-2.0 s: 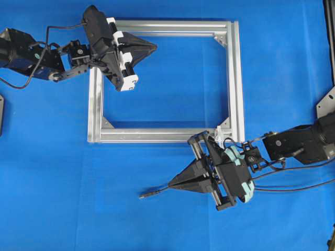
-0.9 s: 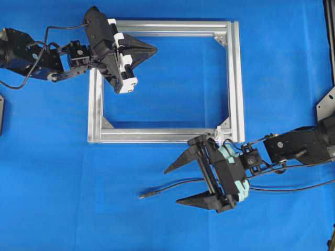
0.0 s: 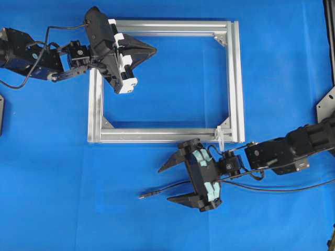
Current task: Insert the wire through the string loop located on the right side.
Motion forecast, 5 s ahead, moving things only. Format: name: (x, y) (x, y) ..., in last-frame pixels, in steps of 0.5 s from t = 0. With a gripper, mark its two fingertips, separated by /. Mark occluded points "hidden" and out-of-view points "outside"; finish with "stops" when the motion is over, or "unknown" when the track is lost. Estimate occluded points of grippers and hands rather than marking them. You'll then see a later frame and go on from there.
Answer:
black wire with plug: (237, 185) (237, 184) (237, 181) (237, 179) (237, 179) (237, 179) (237, 179) (241, 176) (264, 164) (282, 152) (283, 147)
robot's right gripper: (167, 203)/(159, 171) (164, 191)/(162, 184) (164, 187)/(164, 187) (167, 186)/(167, 185) (168, 186)/(167, 185) (168, 186)/(167, 185) (168, 186)/(167, 185) (173, 184)/(173, 183) (220, 170)/(220, 169) (258, 157)/(258, 156) (260, 153)/(259, 152)

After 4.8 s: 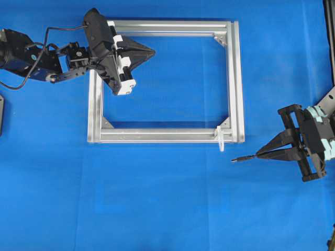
black wire with plug: (283, 152) (282, 141) (281, 134) (281, 134) (281, 134) (281, 134) (277, 135) (268, 136) (265, 136) stops
robot's left gripper: (153, 52)/(154, 54) (153, 53)/(154, 55) (153, 53)/(154, 55) (153, 53)/(154, 55) (153, 54)/(154, 56) (153, 54)/(154, 56) (153, 54)/(154, 56) (154, 54)/(154, 56) (156, 65)/(157, 67) (160, 126)/(160, 128) (157, 149)/(157, 151)
robot's right gripper: (261, 157)/(261, 156) (256, 138)/(256, 137) (256, 135)/(256, 135) (256, 135)/(256, 134) (256, 135)/(256, 134) (256, 135)/(256, 134) (250, 136)/(250, 135) (224, 137)/(224, 136) stops

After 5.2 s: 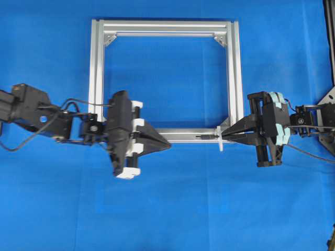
black wire with plug: (265, 136) (265, 136) (265, 136) (265, 136) (265, 136) (265, 136) (265, 136) (265, 136) (265, 137) (265, 138) (255, 141)
robot's left gripper: (169, 145)/(168, 147) (203, 136)/(204, 138) (208, 132)/(209, 145) (208, 122)/(210, 156) (206, 126)/(209, 158) (206, 126)/(209, 158) (206, 126)/(209, 158) (208, 137)/(209, 146) stops
robot's right gripper: (223, 137)/(223, 136) (223, 137)/(223, 136) (223, 137)/(223, 136) (223, 137)/(223, 136) (223, 137)/(223, 136) (223, 137)/(223, 136) (223, 137)/(223, 136) (223, 137)/(223, 136) (224, 137)/(223, 137) (225, 141)/(225, 134) (228, 155)/(225, 120)

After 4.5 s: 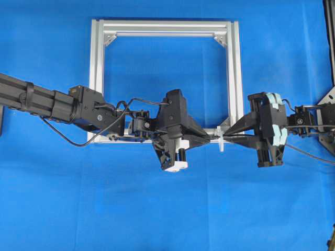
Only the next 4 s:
black wire with plug: (265, 138) (255, 141) (244, 144) (233, 147) (221, 147) (211, 146) (214, 141) (216, 140) (217, 140)
robot's left gripper: (209, 138)/(209, 143) (209, 138)/(209, 143) (191, 136)/(191, 141) (139, 134)/(139, 139) (105, 134)/(104, 139) (93, 135)/(93, 140) (92, 136)/(91, 141) (93, 124)/(88, 153) (94, 119)/(88, 151)
robot's right gripper: (225, 141)/(225, 133) (228, 155)/(225, 120) (228, 155)/(225, 120) (228, 155)/(225, 120) (228, 155)/(225, 120) (228, 155)/(225, 121) (228, 155)/(225, 121) (227, 155)/(225, 121) (237, 154)/(232, 117)

